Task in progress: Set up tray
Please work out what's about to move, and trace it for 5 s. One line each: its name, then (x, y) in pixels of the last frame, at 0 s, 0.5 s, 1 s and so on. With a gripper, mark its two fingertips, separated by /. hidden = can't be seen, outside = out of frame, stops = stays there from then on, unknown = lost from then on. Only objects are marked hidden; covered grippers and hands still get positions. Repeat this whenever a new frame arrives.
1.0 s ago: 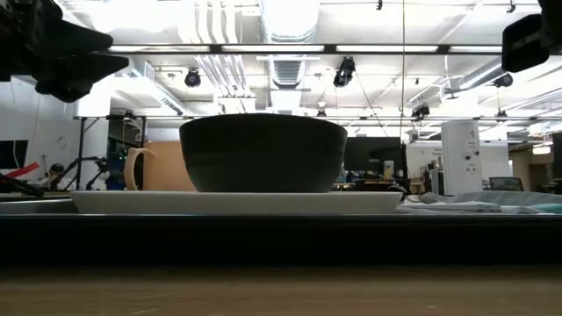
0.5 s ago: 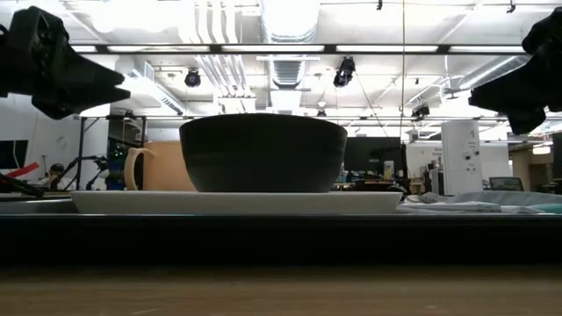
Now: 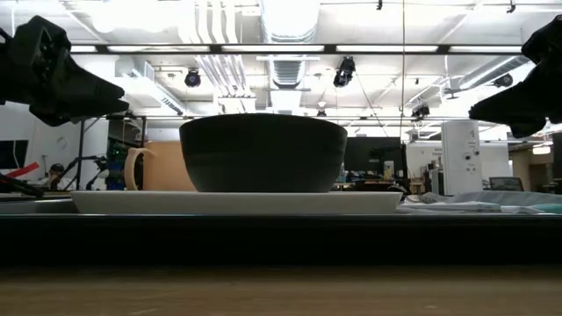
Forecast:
robot's left gripper: (123, 107)/(122, 98) (123, 108)/(122, 99) (123, 108)/(122, 99) (123, 108)/(122, 99) (120, 29)/(109, 10) (112, 20)/outside (112, 23)/(97, 2) (114, 25)/(98, 4) (117, 37)/(102, 20) (120, 50)/(104, 37) (121, 65)/(105, 56)

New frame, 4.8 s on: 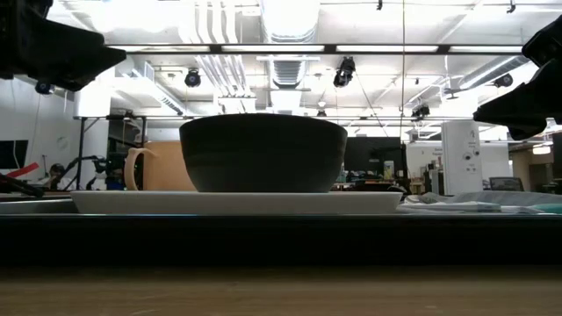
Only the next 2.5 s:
robot's left gripper: (121, 60)/(105, 49) (122, 73)/(106, 65) stops

